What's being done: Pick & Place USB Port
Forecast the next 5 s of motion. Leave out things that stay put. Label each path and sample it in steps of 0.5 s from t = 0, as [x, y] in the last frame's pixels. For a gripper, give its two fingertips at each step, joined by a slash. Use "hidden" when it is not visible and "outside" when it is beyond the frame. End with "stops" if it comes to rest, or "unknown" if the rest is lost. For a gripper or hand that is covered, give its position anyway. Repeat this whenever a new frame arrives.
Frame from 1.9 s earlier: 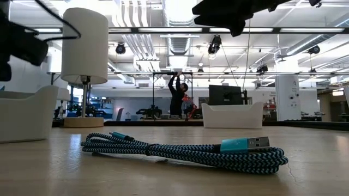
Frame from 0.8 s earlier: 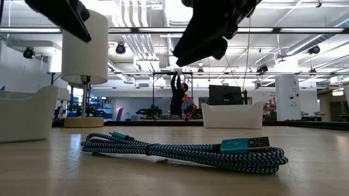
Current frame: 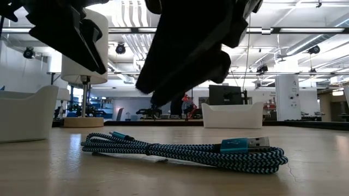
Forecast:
teal braided USB cable: [184, 152] [184, 152] [178, 148] [211, 101] [322, 21] [341, 40] hidden hidden hidden hidden hidden
robot's left gripper: [103, 68]/[95, 66] [110, 62]/[104, 58] [110, 62]/[104, 59] [110, 62]/[104, 59] [111, 61]/[105, 59] stops
robot's right gripper: [147, 91]/[156, 102] [156, 142]/[167, 143] [167, 152]/[171, 151] [197, 107]/[197, 107] [308, 28]/[308, 28] outside outside outside outside outside outside

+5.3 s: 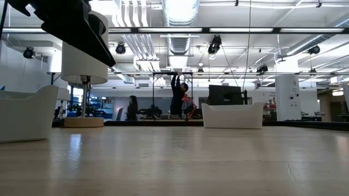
robot's left gripper: [112, 61]/[106, 58] [126, 46]/[124, 44] [124, 14]/[124, 14] outside outside outside outside outside outside [79, 11]/[79, 11] [79, 24]/[79, 24]
robot's right gripper: outside outside outside outside outside outside outside outside outside outside [274, 3]/[270, 8]

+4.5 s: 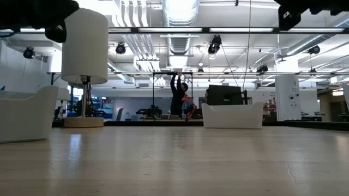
robot's left gripper: [79, 11]/[79, 11] [79, 24]/[79, 24] [83, 34]/[82, 34] [86, 42]/[86, 42] [88, 51]/[88, 51] [88, 52]/[88, 52] [88, 53]/[88, 52] [88, 53]/[88, 53] [88, 55]/[88, 55] stops
robot's right gripper: outside [274, 3]/[270, 8] [269, 22]/[266, 25] [275, 21]/[272, 25] [274, 37]/[271, 40] [276, 46]/[274, 49] [278, 43]/[276, 45] [285, 40]/[281, 42] stops

